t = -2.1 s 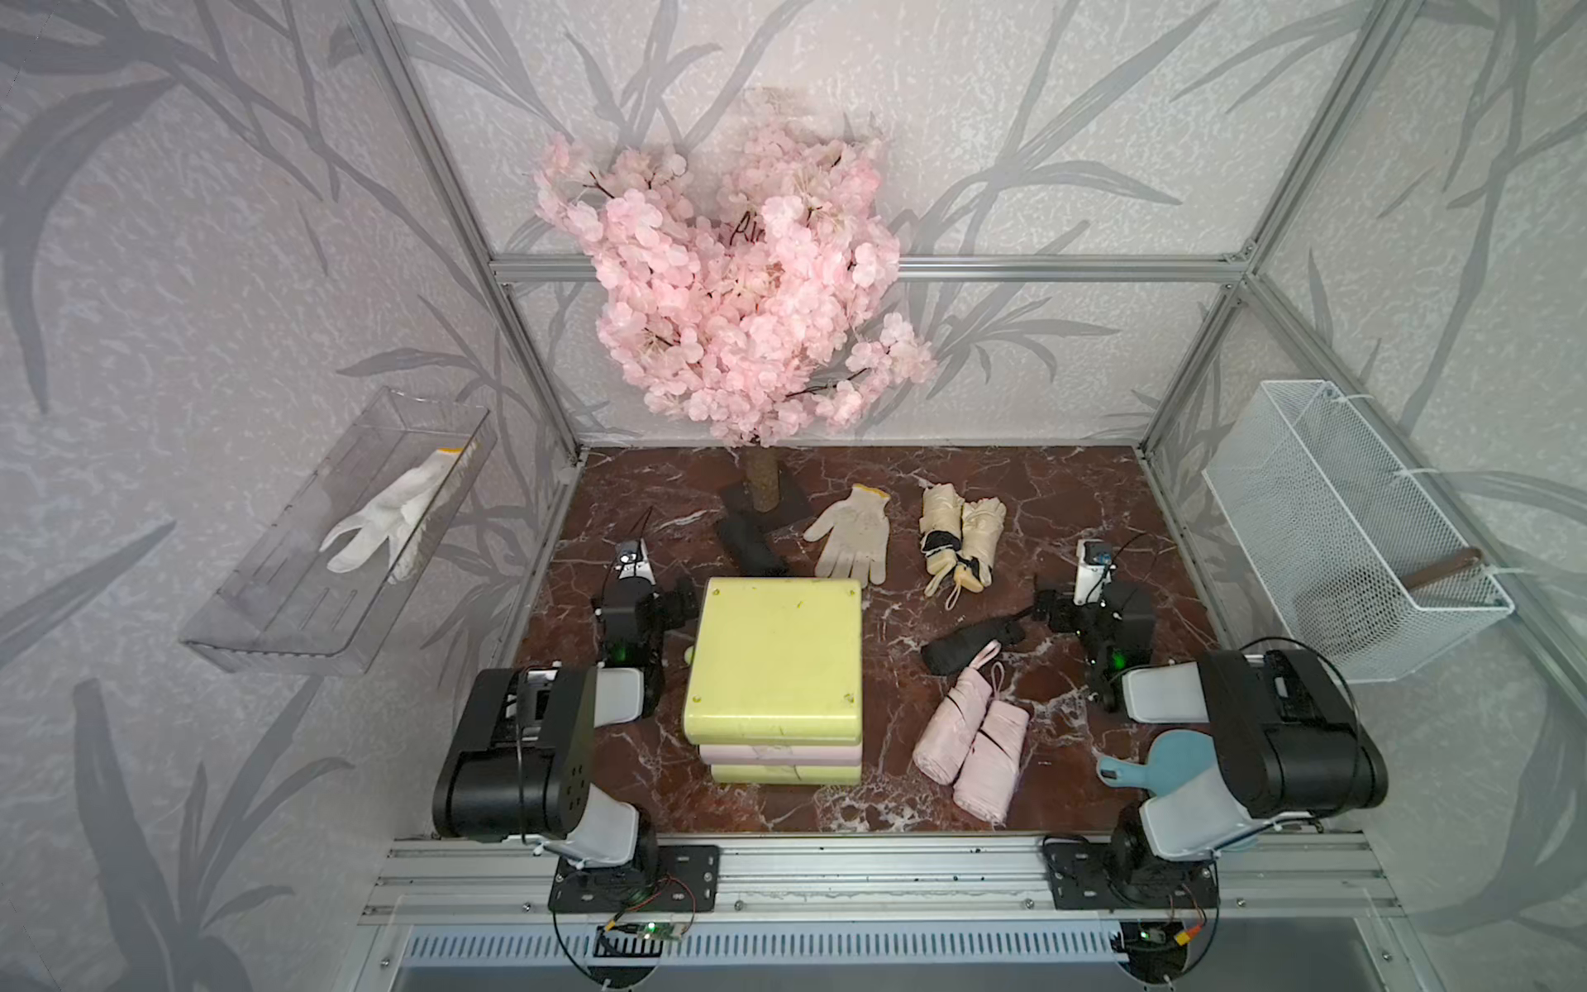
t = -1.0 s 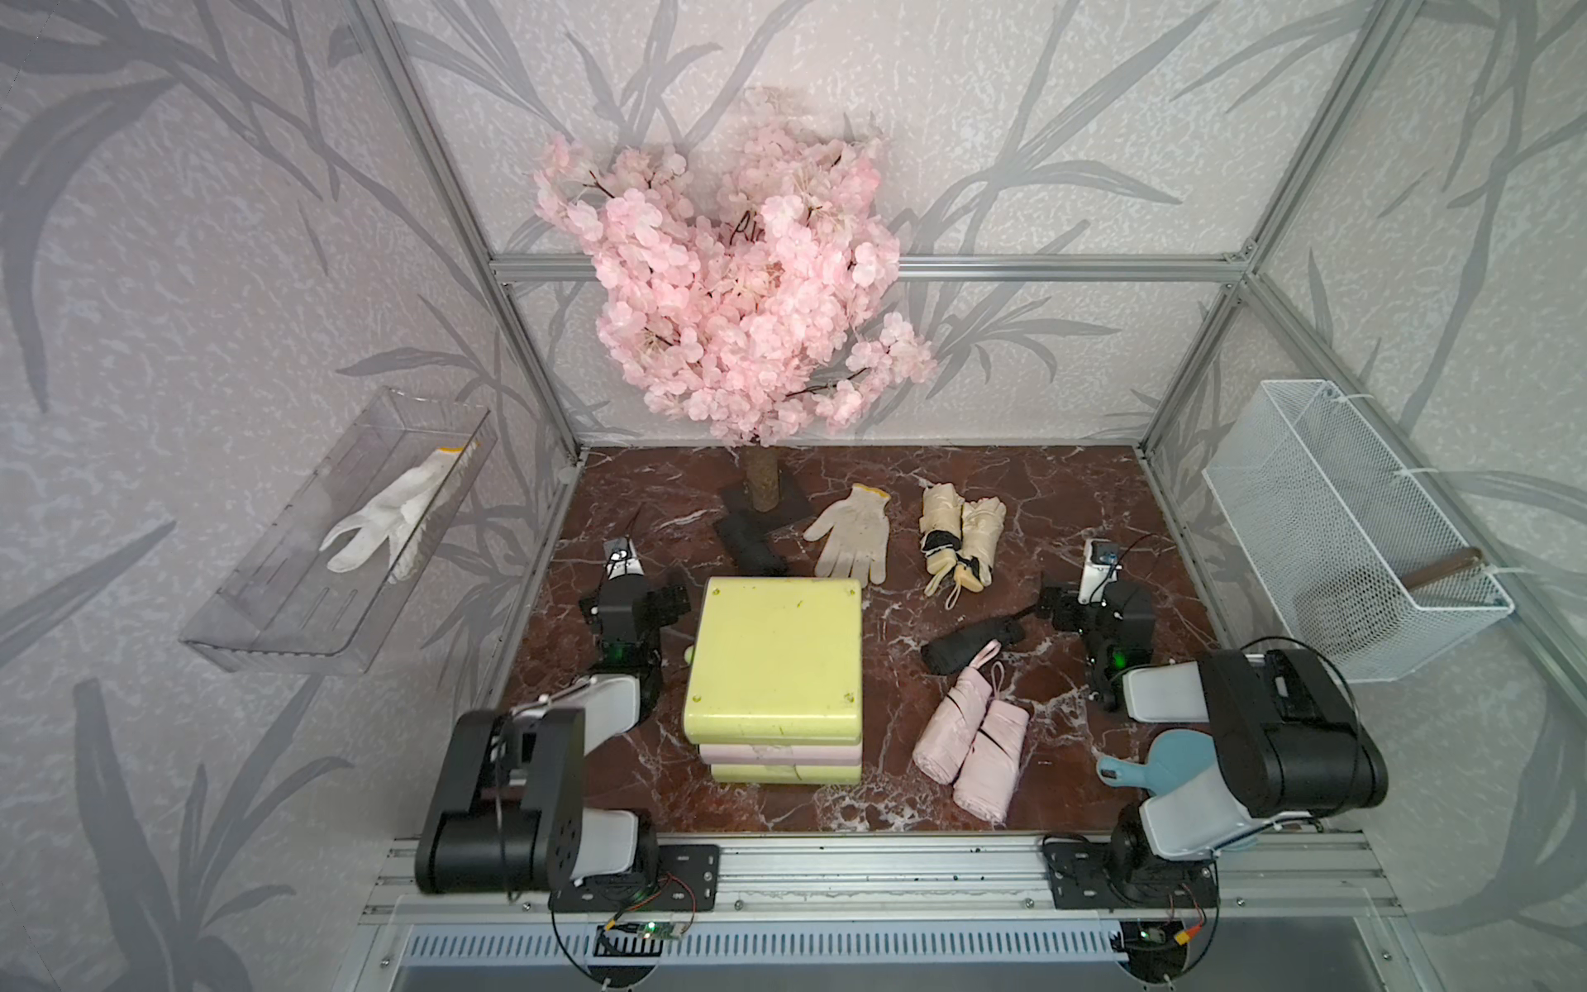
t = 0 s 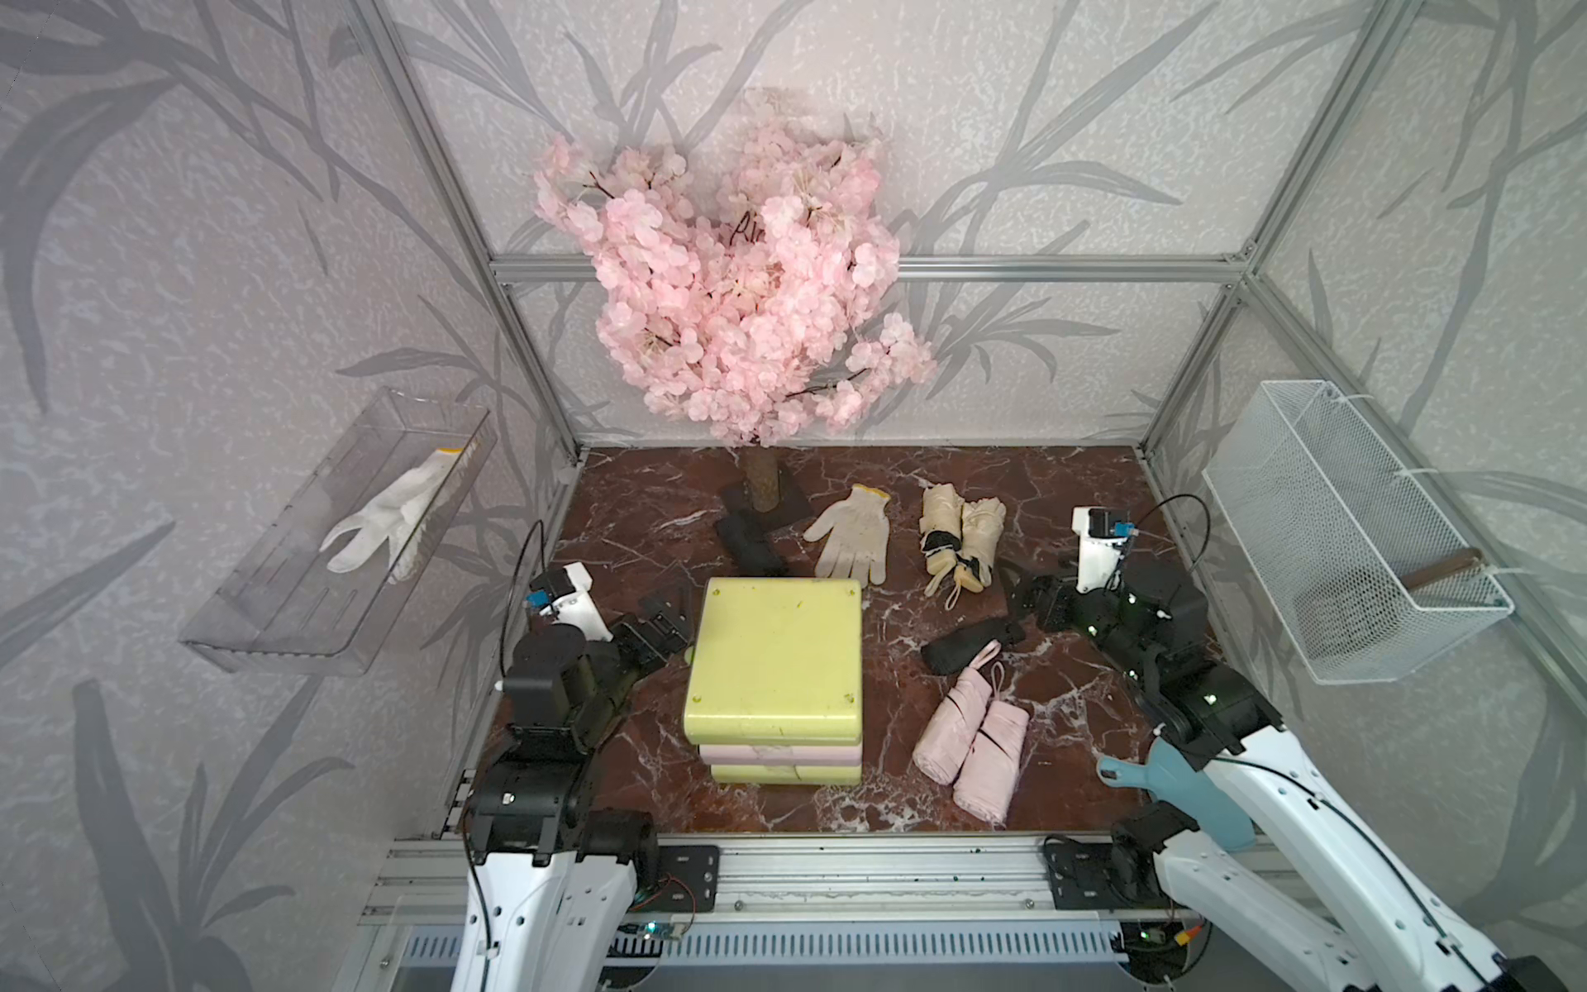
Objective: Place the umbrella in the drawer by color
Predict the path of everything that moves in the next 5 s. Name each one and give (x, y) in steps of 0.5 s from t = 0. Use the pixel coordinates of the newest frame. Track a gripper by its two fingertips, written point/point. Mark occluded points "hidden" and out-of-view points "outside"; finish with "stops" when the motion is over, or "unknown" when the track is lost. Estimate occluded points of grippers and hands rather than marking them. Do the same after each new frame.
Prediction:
yellow-green drawer cabinet: (776, 680) (776, 680) (784, 678) (799, 667) (806, 652) (815, 651) (816, 648) (814, 644) (807, 625) (802, 608) (803, 608)
robot's left gripper: (635, 615)/(685, 583) (656, 651)/(710, 621) (696, 646)/(749, 630) (711, 635)/(763, 624) (721, 635)/(774, 628) (698, 622)/(766, 616) (712, 521)/(784, 520) (742, 522)/(804, 523) (744, 540)/(804, 536) stops
robot's right gripper: (996, 562)/(1055, 556) (919, 619)/(970, 597) (848, 632)/(894, 602) (836, 637)/(880, 608) (814, 569)/(854, 547) (814, 531)/(863, 508) (890, 610)/(943, 578) (856, 696)/(905, 663) (831, 676)/(880, 655) (861, 596)/(906, 593) (880, 595)/(923, 597)

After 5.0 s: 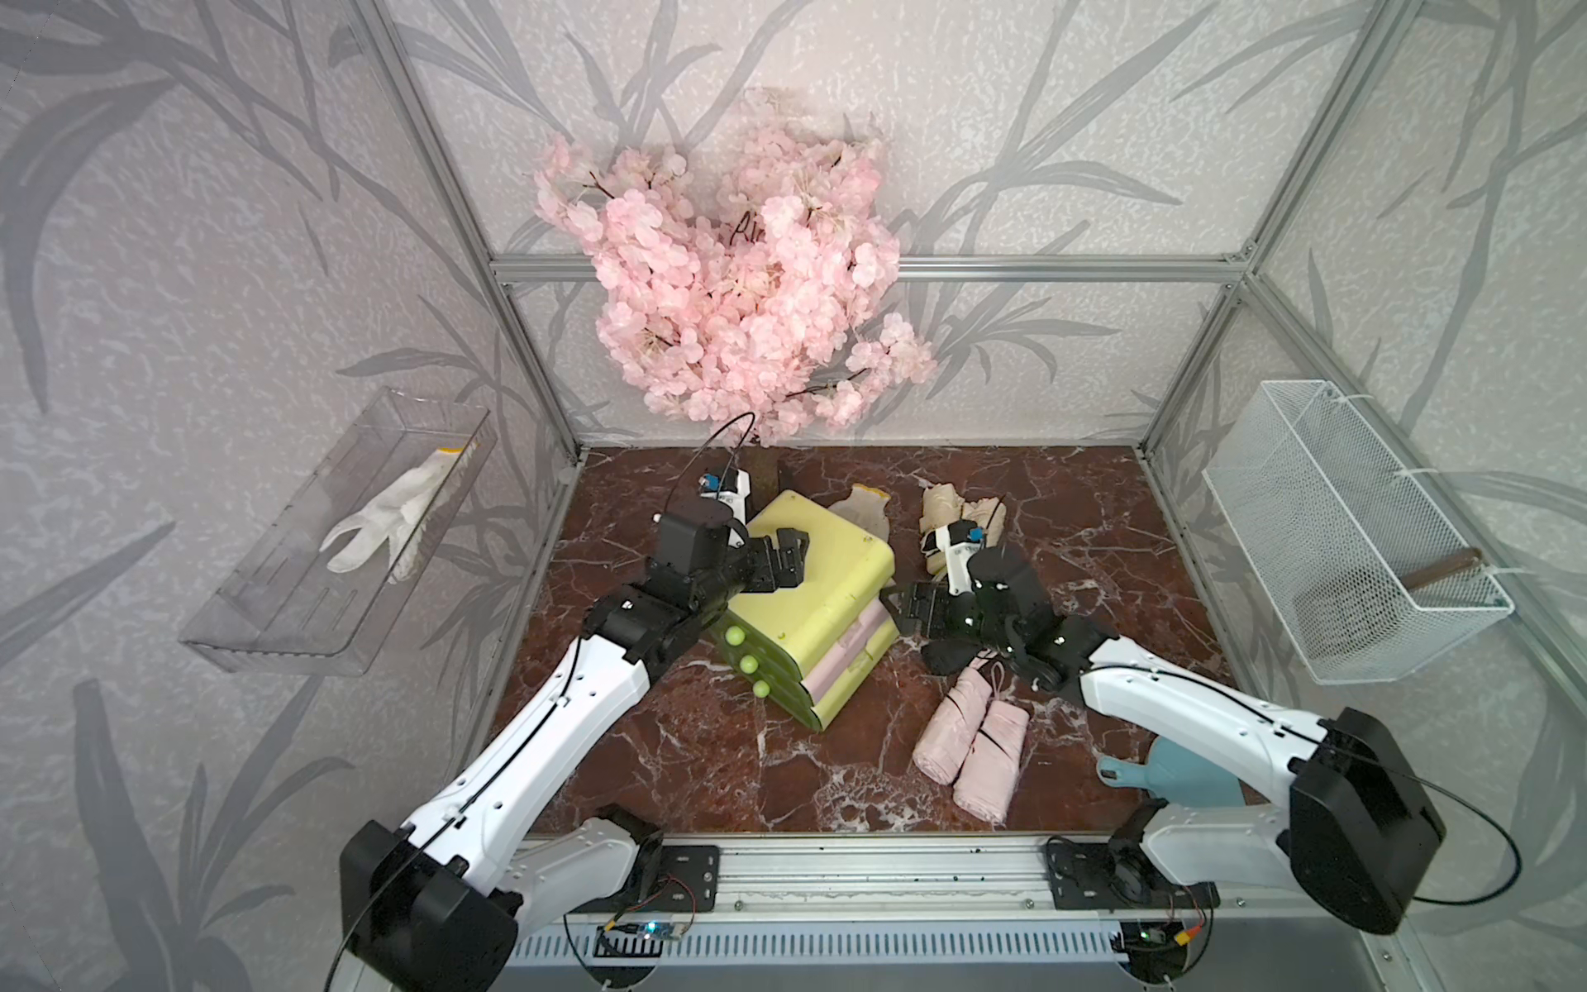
yellow-green drawer cabinet: (803, 608) (806, 610) (811, 608) (825, 599) (842, 587) (848, 583) (848, 577) (848, 567) (848, 557) stops
robot's left gripper: (739, 540)/(803, 536) (708, 540)/(766, 524) (733, 552)/(785, 535) (767, 575)/(822, 568) (770, 573)/(825, 564) (767, 572)/(823, 563) (772, 566)/(827, 556) (771, 560)/(827, 549) (774, 546)/(830, 534) stops
robot's right gripper: (880, 595)/(923, 597) (900, 607)/(940, 607) (848, 606)/(890, 605) (875, 558)/(914, 564) (865, 518)/(901, 525) (917, 521)/(963, 521) (890, 627)/(931, 609) (848, 631)/(882, 617) (861, 598)/(892, 591) (859, 589)/(885, 584) (863, 586)/(877, 584)

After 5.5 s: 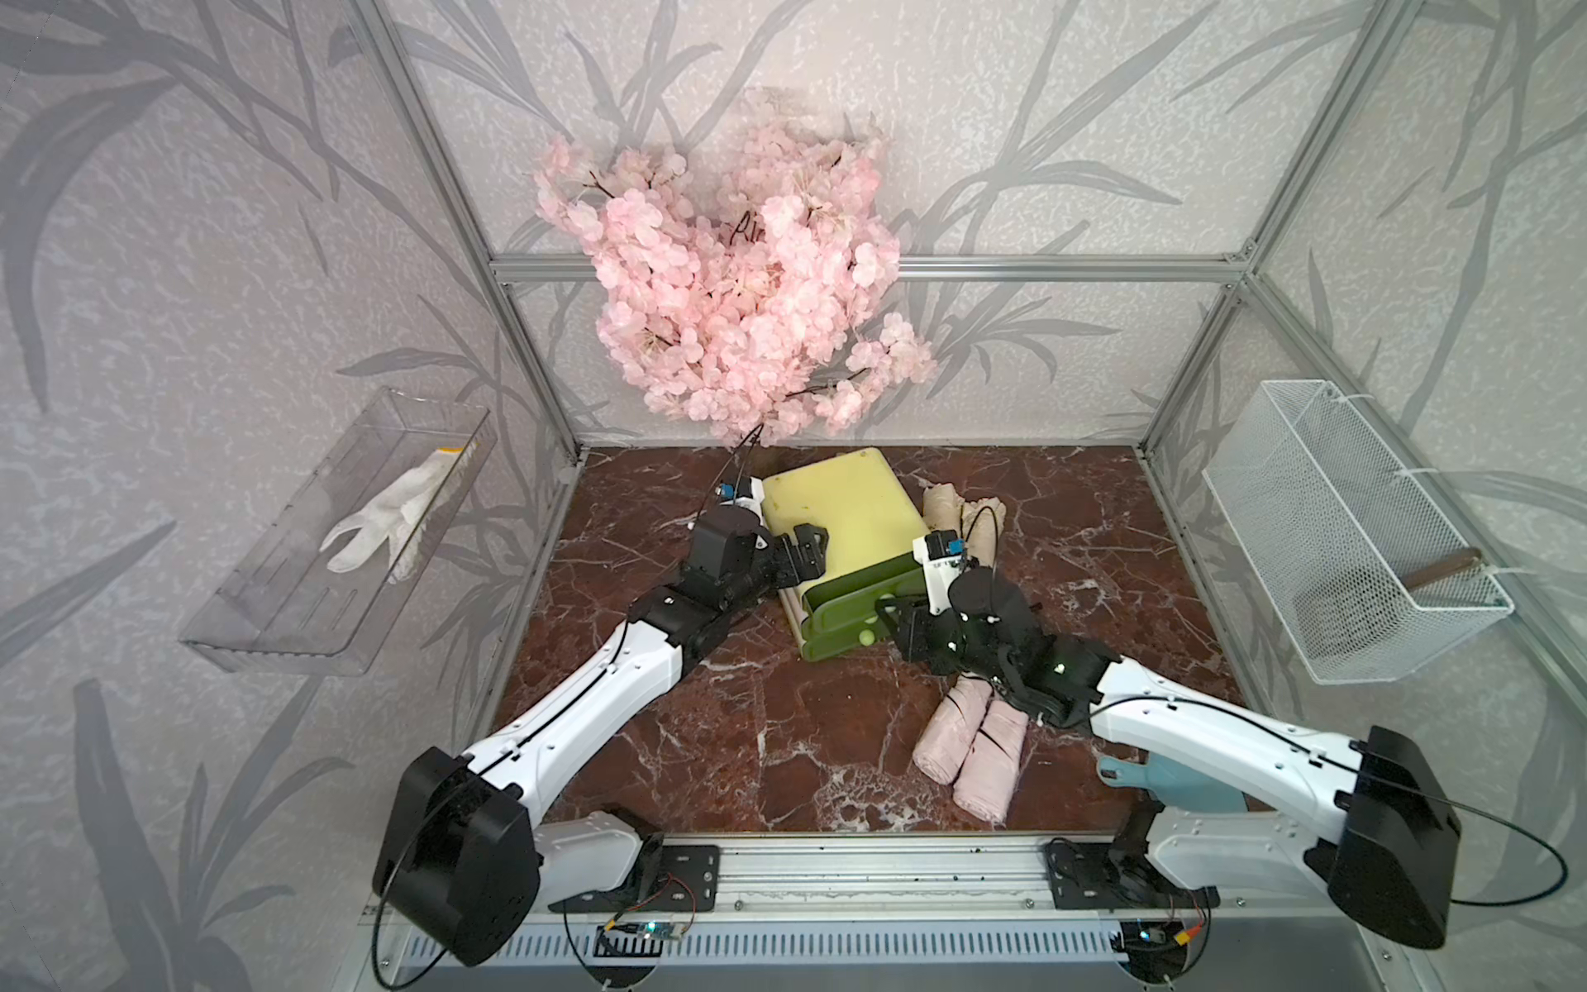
black folded umbrella: hidden hidden hidden (972, 642) (972, 642) (972, 642) (972, 642) (971, 641) (974, 632) (997, 594) (1021, 556)
robot's left gripper: (766, 547)/(824, 534) (763, 547)/(821, 535) (761, 546)/(820, 535) (758, 547)/(817, 536) (752, 547)/(812, 536) (727, 550)/(789, 540) (726, 580)/(784, 569) stops
robot's right gripper: (878, 605)/(892, 602) (890, 635)/(904, 630) (896, 652)/(911, 646) (893, 665)/(908, 660) (893, 668)/(921, 658) (944, 647)/(982, 638) (1017, 605)/(1055, 628) (998, 618)/(1022, 649) (989, 600)/(998, 616) (1015, 590)/(1026, 604) (1070, 518)/(1090, 525)

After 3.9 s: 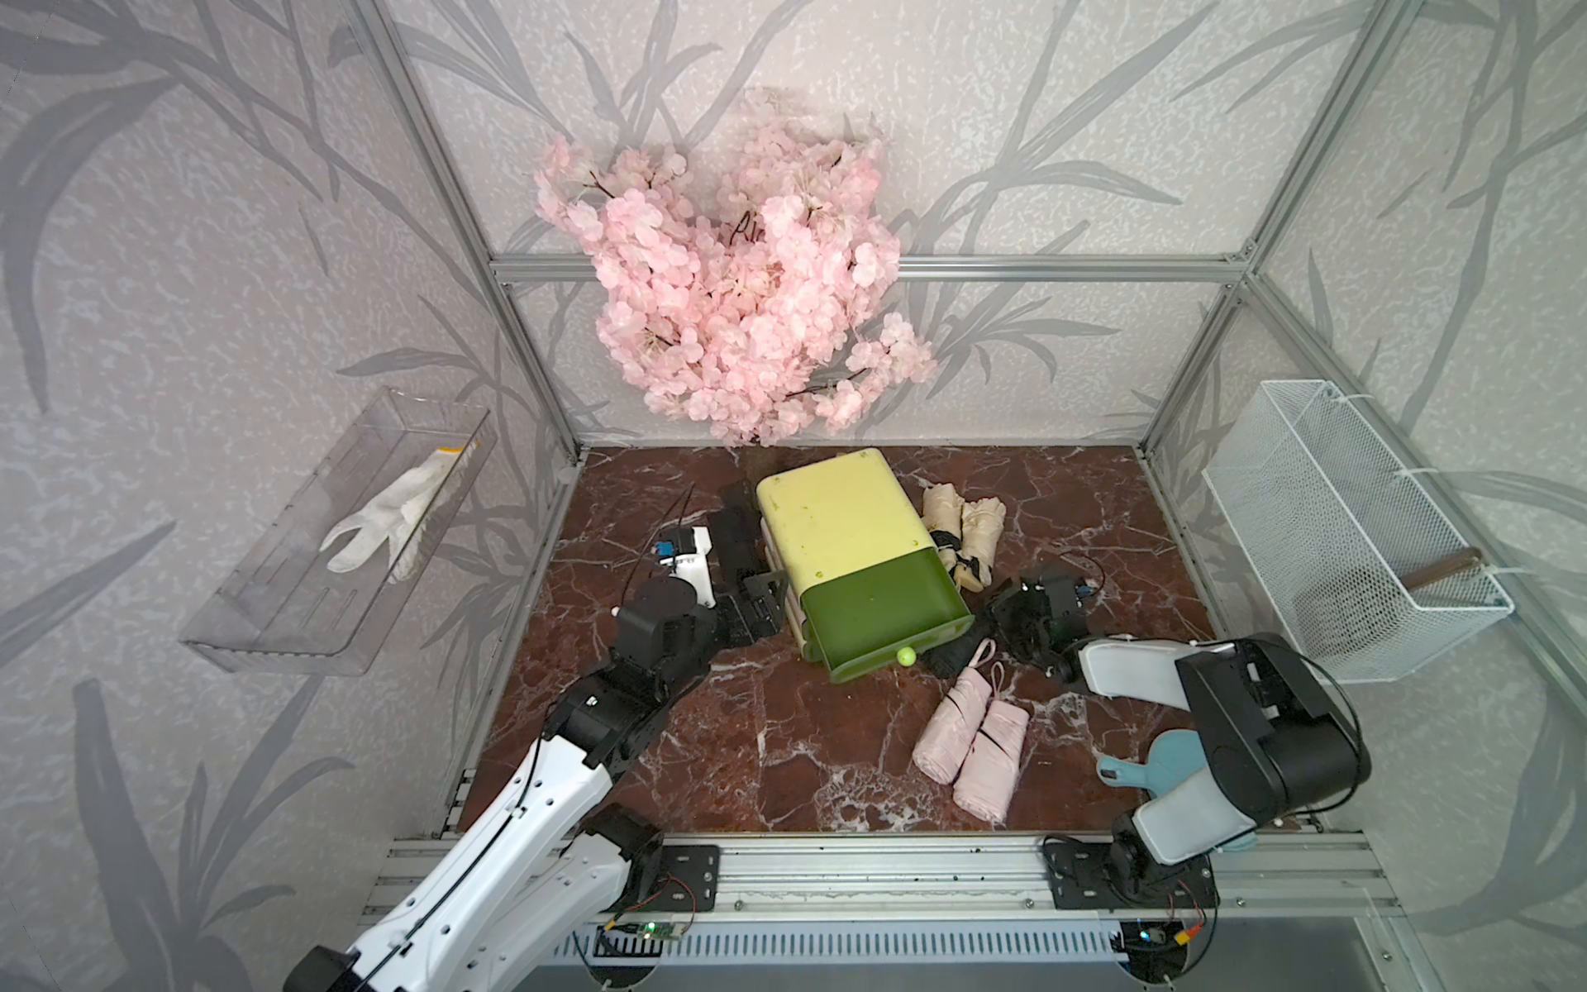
black folded umbrella: (969, 640) (993, 602) (1016, 564) (999, 524) (916, 546) (896, 600) (884, 626) stops
robot's right gripper: (989, 599)/(1001, 622) (1005, 597)/(1015, 612) (1065, 533)/(1082, 542) (993, 462)/(1013, 448) (877, 541)/(883, 516) (883, 592)/(878, 566) (868, 609)/(859, 586) (846, 619)/(837, 596) (840, 625)/(831, 602) (841, 622)/(831, 595) (837, 612)/(828, 576)

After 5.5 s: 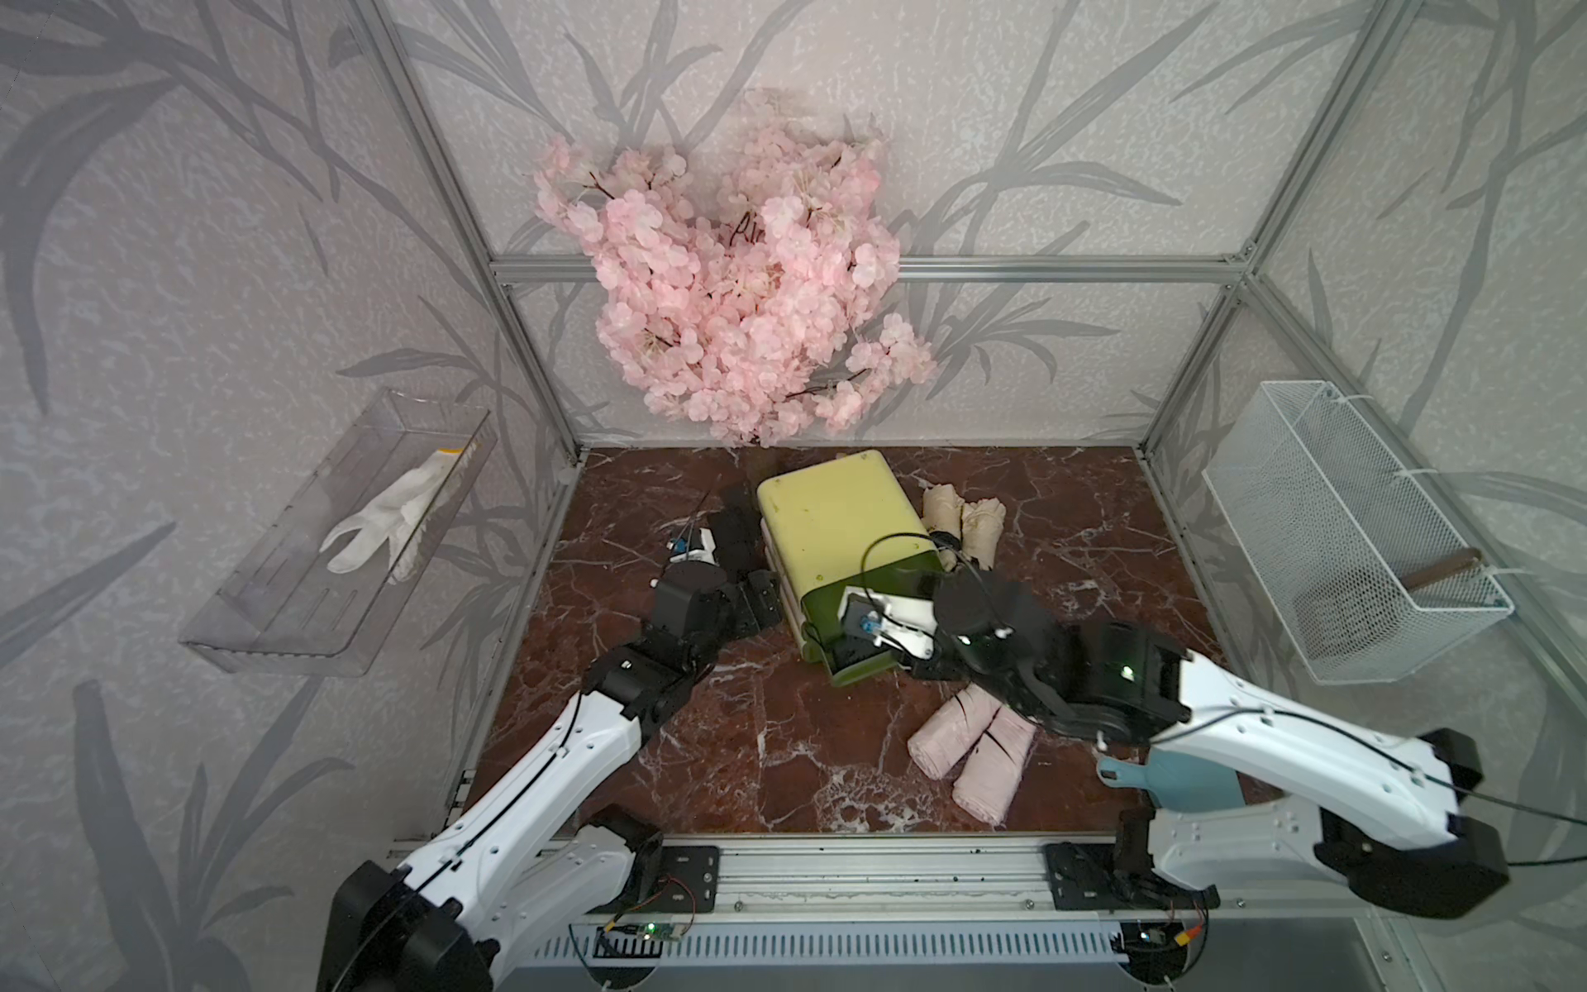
black folded umbrella: (737, 548) (739, 553) (738, 556) (723, 567) (733, 558) (812, 498) (891, 524) (902, 567) (888, 582) (883, 581) (881, 568)
robot's left gripper: (713, 595)/(773, 577) (692, 575)/(743, 544) (713, 556)/(753, 531) (708, 559)/(727, 548) (694, 518)/(720, 511) (809, 491)/(837, 505) (883, 505)/(905, 530) (905, 549)/(918, 577) (893, 565)/(905, 600) (877, 550)/(897, 598) (869, 531)/(898, 585)
robot's right gripper: (885, 616)/(898, 574) (919, 642)/(949, 605) (911, 653)/(941, 618) (909, 658)/(941, 619) (919, 652)/(955, 615) (926, 662)/(962, 634) (924, 674)/(960, 646) stops

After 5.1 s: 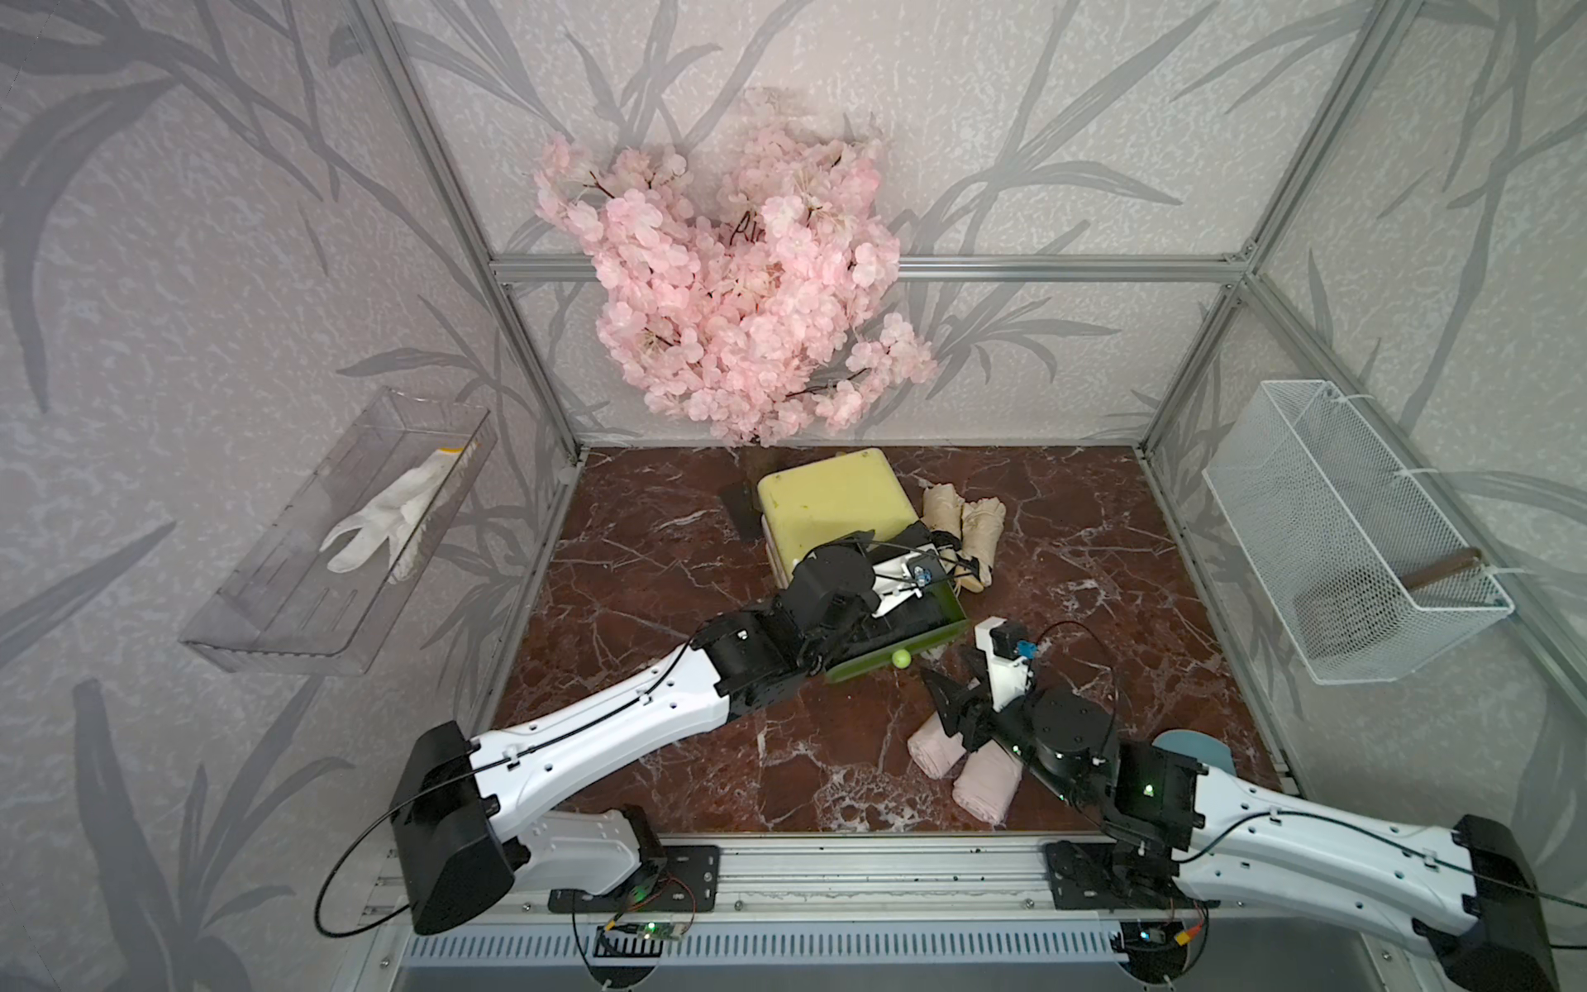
black folded umbrella: (888, 630) (888, 630) (888, 629) (886, 625) (881, 621) (866, 613) (848, 603) stops
black folded umbrella: (880, 565) (880, 568) (880, 577) (878, 574) (874, 572) (859, 568) (838, 566) stops
robot's left gripper: (869, 532)/(898, 585) (871, 542)/(899, 594) (866, 547)/(896, 605) (866, 546)/(899, 604) (862, 548)/(897, 604) (857, 545)/(895, 600) (844, 535)/(895, 587) (713, 555)/(773, 557) (722, 617)/(767, 607) (755, 603)/(767, 599) (814, 577)/(817, 576)
robot's right gripper: (923, 670)/(959, 649) (919, 668)/(956, 649) (914, 669)/(951, 649) (889, 668)/(923, 649) (881, 662)/(910, 646) (897, 648)/(900, 647) (897, 643)/(908, 638) (887, 630)/(907, 621) (882, 639)/(902, 630) stops

